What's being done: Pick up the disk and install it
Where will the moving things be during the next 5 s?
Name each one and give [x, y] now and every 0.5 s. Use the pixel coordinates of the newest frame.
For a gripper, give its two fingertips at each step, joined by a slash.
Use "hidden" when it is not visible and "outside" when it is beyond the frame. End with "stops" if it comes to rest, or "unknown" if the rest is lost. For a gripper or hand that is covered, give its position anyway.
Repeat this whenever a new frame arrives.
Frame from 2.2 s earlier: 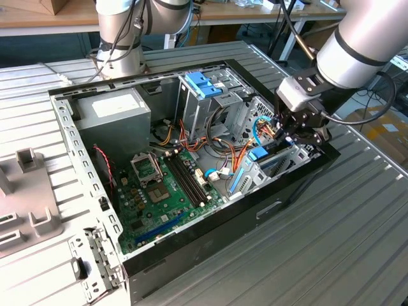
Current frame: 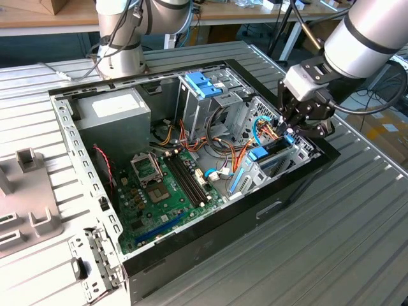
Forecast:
gripper: [282, 131]/[283, 132] [284, 130]/[284, 130] [285, 128]/[285, 129] [286, 128]/[286, 128] [286, 128]/[286, 128] [286, 128]/[286, 128] [286, 128]/[286, 128] [284, 125]/[288, 131] [282, 123]/[286, 129] [278, 119]/[282, 125] [277, 119]/[282, 125]

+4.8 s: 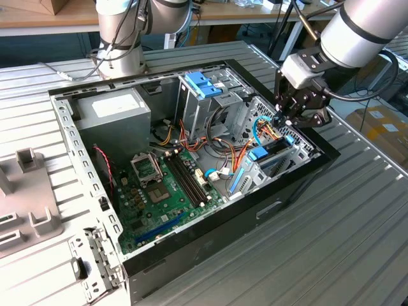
gripper: [278, 119]/[282, 124] [276, 116]/[284, 127] [277, 112]/[287, 125] [278, 109]/[288, 123] [274, 111]/[284, 125] [273, 114]/[283, 128] [273, 115]/[283, 129] [275, 118]/[281, 127] stops

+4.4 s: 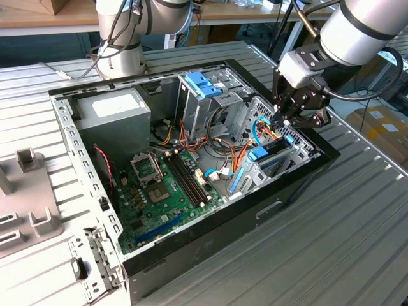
gripper: [276, 120]/[279, 124] [276, 121]/[279, 125] [279, 123]/[282, 127] [283, 128]/[286, 132] [289, 134]/[292, 138] [288, 134]/[291, 138] [280, 126]/[283, 130] [280, 126]/[283, 130] [278, 122]/[286, 134] [274, 120]/[283, 132] [273, 120]/[281, 132]

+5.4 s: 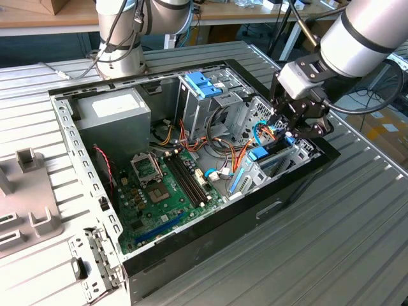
gripper: [273, 122]/[281, 135] [273, 123]/[281, 135] [275, 126]/[279, 132] [276, 128]/[278, 131] [276, 128]/[278, 131] [276, 129]/[278, 131] [277, 129]/[279, 132] [277, 130]/[279, 133] [277, 131]/[279, 134] stops

